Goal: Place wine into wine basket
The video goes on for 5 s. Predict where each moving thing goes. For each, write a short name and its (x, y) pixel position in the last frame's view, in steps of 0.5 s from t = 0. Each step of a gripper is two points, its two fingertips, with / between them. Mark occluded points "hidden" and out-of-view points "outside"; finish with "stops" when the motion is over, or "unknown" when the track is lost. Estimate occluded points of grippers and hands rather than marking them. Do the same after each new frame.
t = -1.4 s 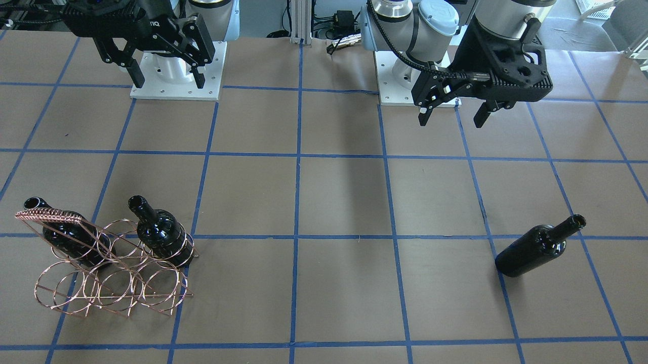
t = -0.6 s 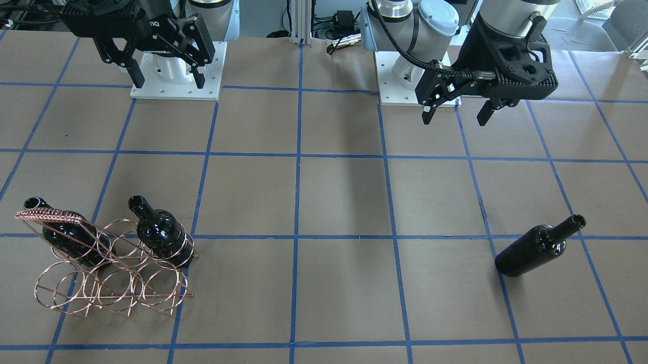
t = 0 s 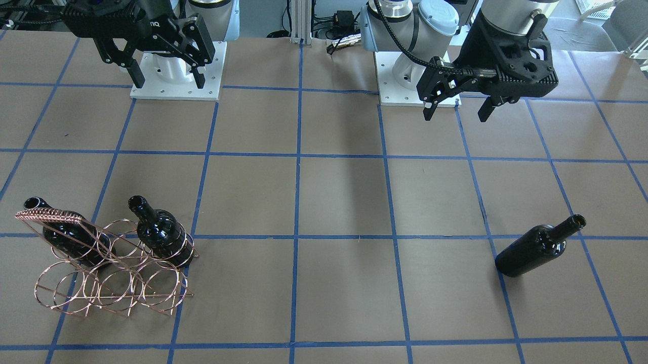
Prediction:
dark wine bottle: (535, 249) (535, 249) (535, 249) (535, 249) (535, 249) (535, 249) (535, 249) (535, 249) (534, 249) (534, 249) (513, 240)
robot's left gripper: (478, 119)/(428, 118) (497, 123)/(448, 123) (578, 150)/(529, 150) (616, 201)/(568, 202) (595, 240)/(553, 240) (584, 239)/(544, 239) (575, 230)/(542, 230) (574, 228)/(543, 229) (569, 229)/(545, 229) (562, 228)/(548, 228) (559, 224)/(544, 224)

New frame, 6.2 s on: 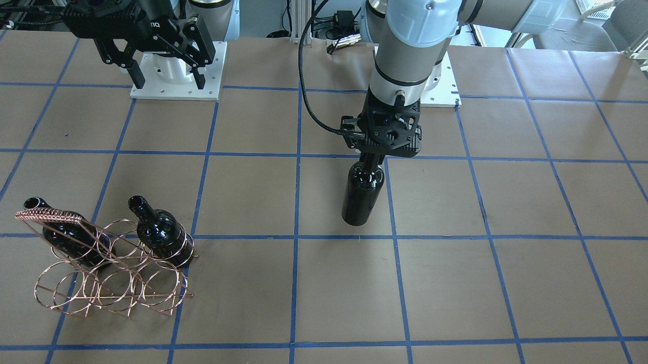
dark wine bottle: (364, 189) (345, 173) (325, 158) (319, 153) stops
robot's left gripper: (378, 160)/(362, 158) (346, 140)/(331, 138) (330, 129)/(316, 126) (328, 128)/(314, 126) (326, 129)/(312, 126) (327, 130)/(310, 127) (345, 124)/(303, 117) (424, 142)/(375, 142) (504, 156)/(457, 162) (516, 143)/(470, 150) (517, 131)/(471, 138)
robot's right gripper: (199, 90)/(143, 89) (199, 90)/(143, 89) (199, 90)/(143, 89) (199, 90)/(143, 89) (199, 90)/(143, 89) (200, 90)/(143, 89) (199, 90)/(143, 89) (199, 90)/(143, 88) (207, 89)/(151, 88) (260, 92)/(208, 92) (337, 107)/(290, 108)

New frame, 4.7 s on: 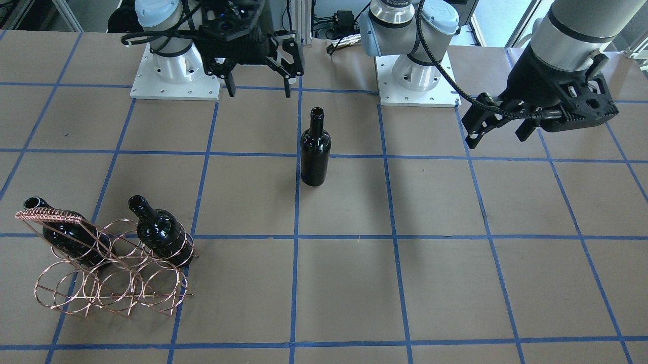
dark wine bottle: (315, 153) (315, 153) (315, 153) (315, 153) (315, 153) (305, 153) (260, 153) (215, 153) (175, 165) (136, 183) (103, 200)
robot's left gripper: (516, 139)/(470, 146) (517, 129)/(471, 136) (517, 124)/(471, 130) (515, 119)/(469, 125) (516, 117)/(469, 123) (515, 116)/(469, 122) (516, 114)/(470, 120) (517, 114)/(471, 120) (516, 112)/(470, 119) (504, 113)/(457, 118) (486, 111)/(437, 114)
robot's right gripper: (286, 98)/(235, 97) (344, 110)/(299, 111) (340, 115)/(299, 114) (337, 124)/(300, 120) (328, 129)/(306, 127) (323, 130)/(309, 129) (304, 131)/(289, 130) (226, 129)/(209, 129) (145, 136)/(127, 139) (109, 157)/(87, 160) (85, 170)/(63, 173)

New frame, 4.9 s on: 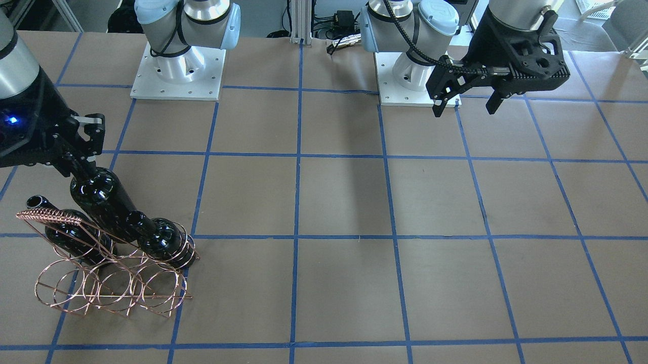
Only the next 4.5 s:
dark wine bottle: (103, 199) (103, 208) (110, 219) (118, 229) stops
robot's right gripper: (89, 169)/(67, 173) (81, 178)/(59, 182) (87, 189)/(66, 193) (100, 207)/(80, 211) (104, 210)/(84, 215) (110, 176)/(49, 186) (143, 127)/(83, 131) (186, 115)/(129, 112) stops

